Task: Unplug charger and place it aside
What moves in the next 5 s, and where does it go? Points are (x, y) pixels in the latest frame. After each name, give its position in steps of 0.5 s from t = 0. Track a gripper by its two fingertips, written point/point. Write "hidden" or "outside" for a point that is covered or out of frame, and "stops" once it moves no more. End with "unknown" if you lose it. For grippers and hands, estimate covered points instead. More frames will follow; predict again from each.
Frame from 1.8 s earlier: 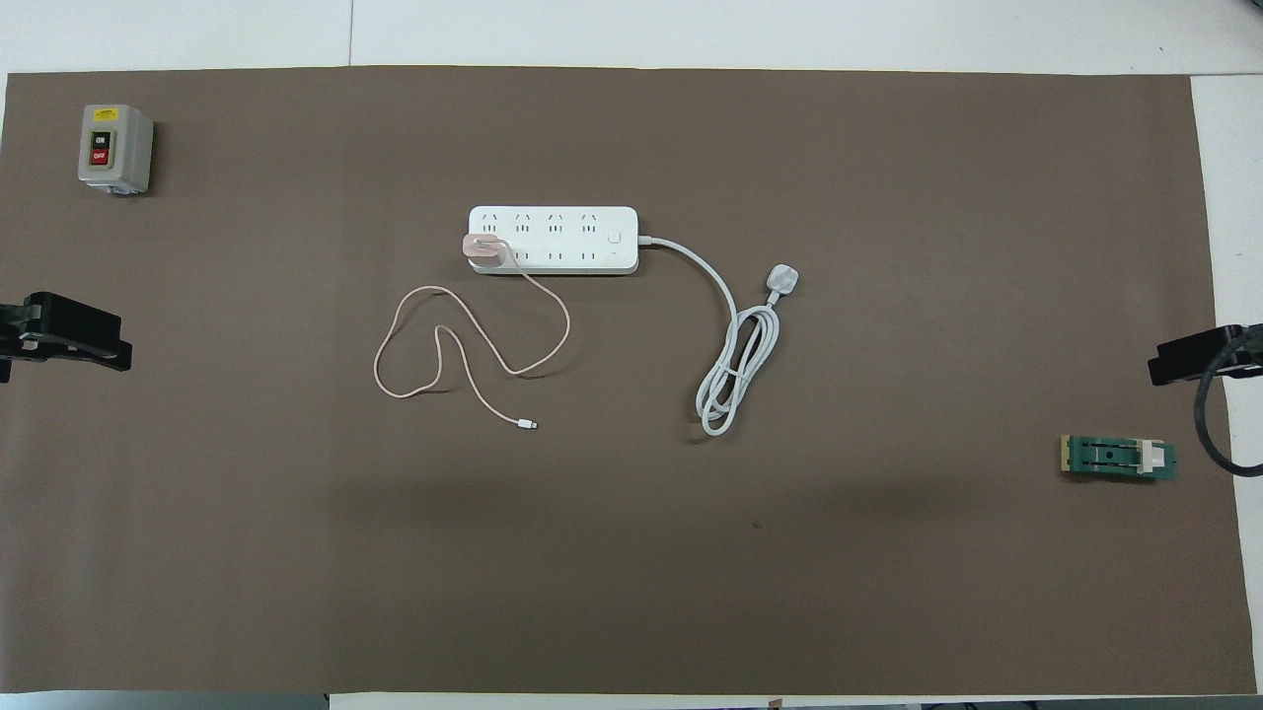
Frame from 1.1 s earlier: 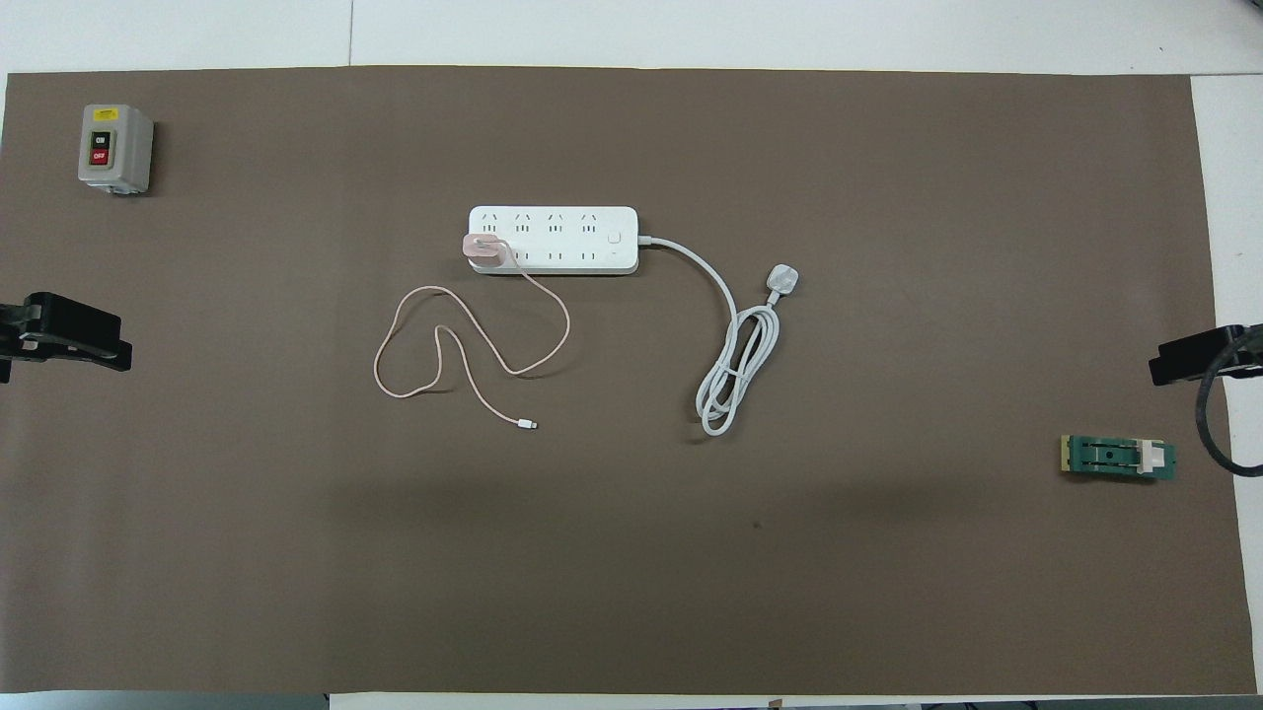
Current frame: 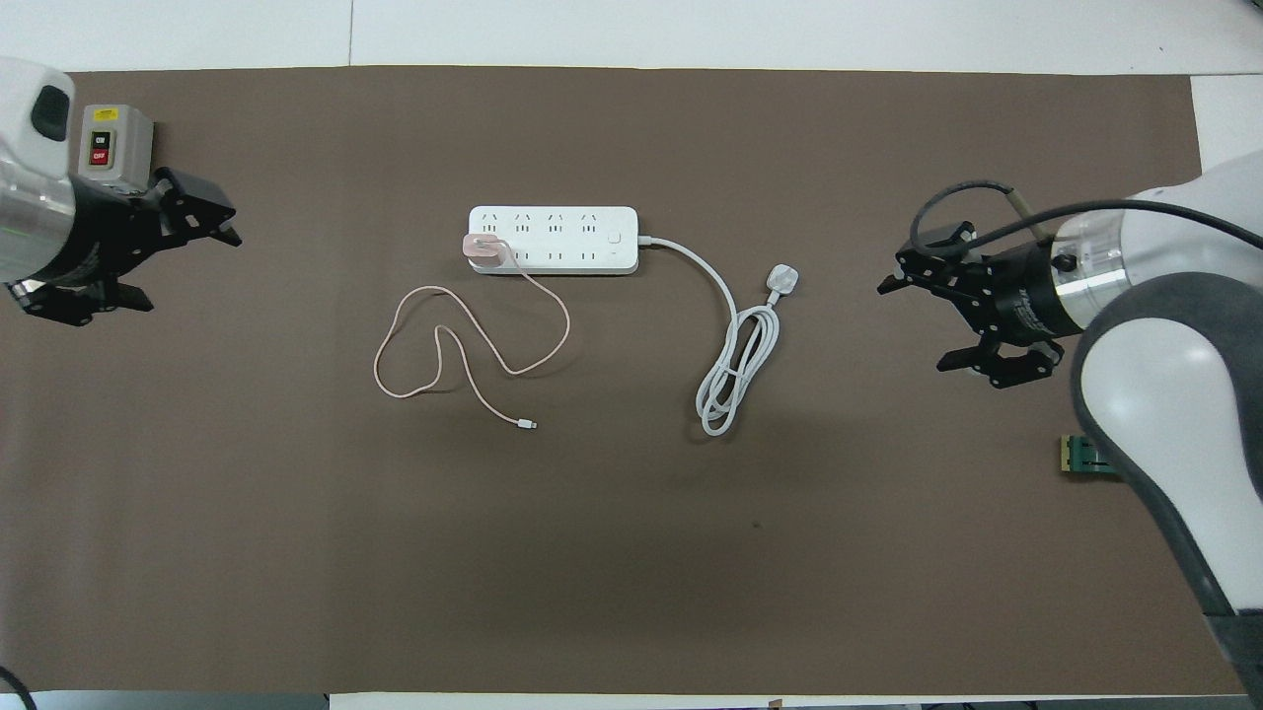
robot's left gripper: (226, 236)/(143, 297) (338, 203)/(320, 286) (386, 204)/(390, 282) (431, 205)/(440, 280) (481, 224)/(490, 292) (477, 222)/(485, 286) (464, 221)/(472, 284) (469, 221)/(475, 285) stops
robot's right gripper: (942, 358)/(886, 289) (742, 316)/(729, 236) (665, 289)/(659, 220) (630, 268)/(618, 202) (615, 279)/(601, 214) (617, 278)/(602, 214) (626, 267)/(611, 202) (621, 265)/(607, 200) (614, 272)/(600, 208) (612, 272)/(600, 208) (635, 271)/(620, 208)

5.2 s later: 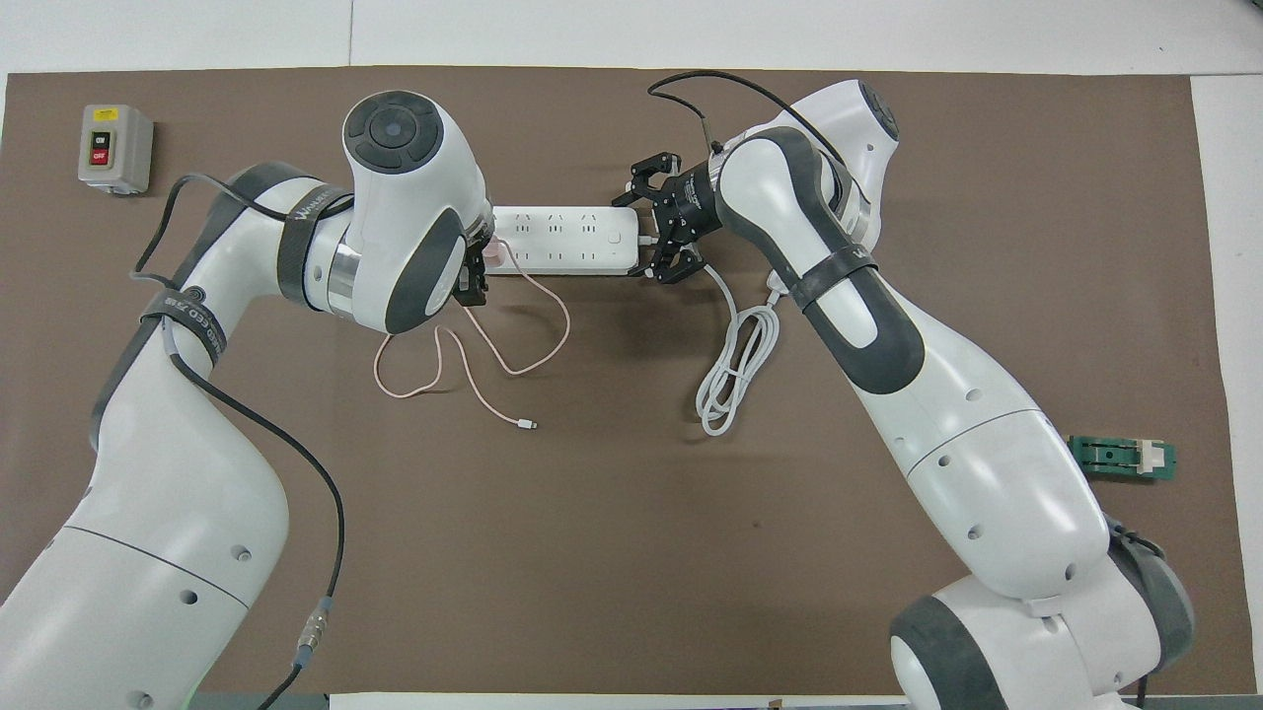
pink charger with cable: (481, 247) (481, 247) (481, 247) (481, 248) (478, 248) (460, 247) (339, 311) (246, 359) (234, 358) stops
robot's left gripper: (474, 219)/(478, 284) (476, 220)/(479, 285) (477, 223)/(479, 280) (479, 238)/(480, 262) (479, 237)/(479, 261) (456, 233)/(451, 257) (368, 300)/(346, 317) (227, 350)/(187, 363) (210, 304)/(124, 332) (91, 285)/outside (103, 337)/outside
robot's right gripper: (632, 270)/(616, 207) (617, 270)/(602, 208) (617, 270)/(602, 208) (617, 270)/(602, 208) (617, 270)/(602, 208) (617, 270)/(602, 208) (615, 270)/(601, 206) (633, 226)/(622, 154) (772, 233)/(741, 158) (979, 258)/(908, 212) (1161, 243)/(1067, 248)

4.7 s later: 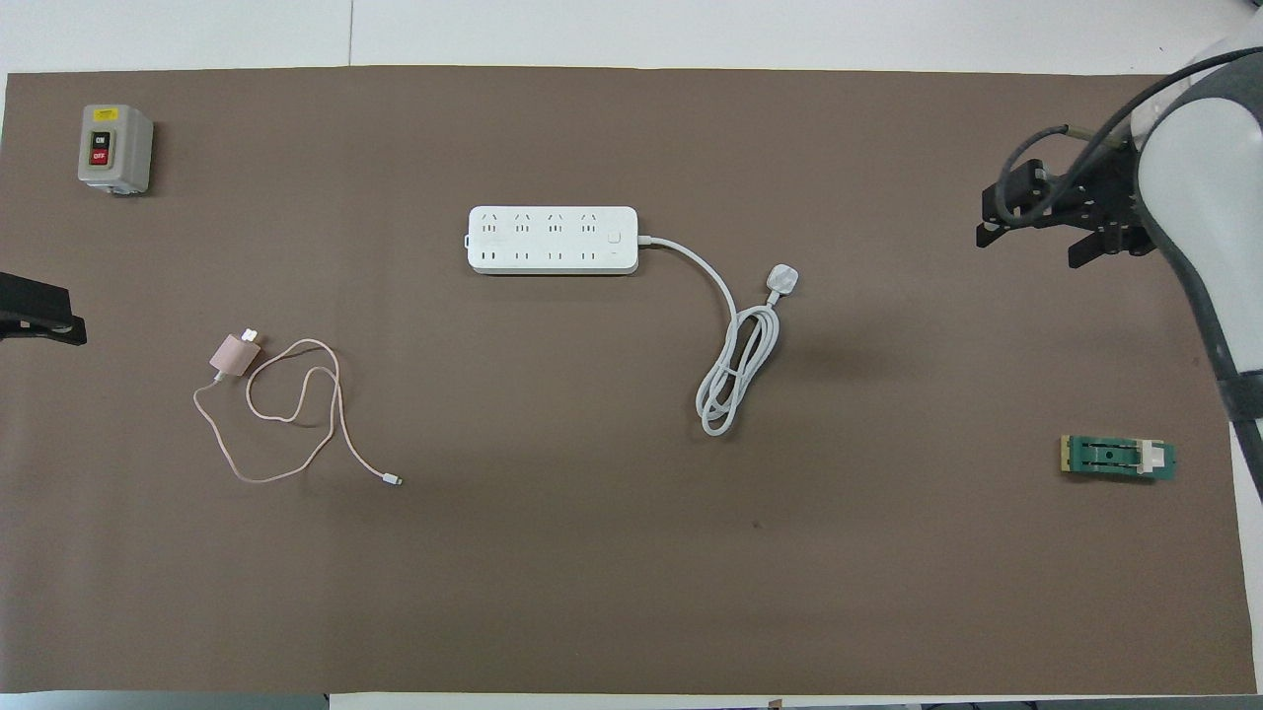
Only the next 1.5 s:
robot's left gripper: (70, 331)/outside (129, 338)/(19, 360) (131, 337)/(23, 354) (128, 332)/(20, 338)
robot's right gripper: (1068, 255)/(983, 237) (1239, 255)/(1134, 268) outside/(1174, 336) outside/(1174, 347)

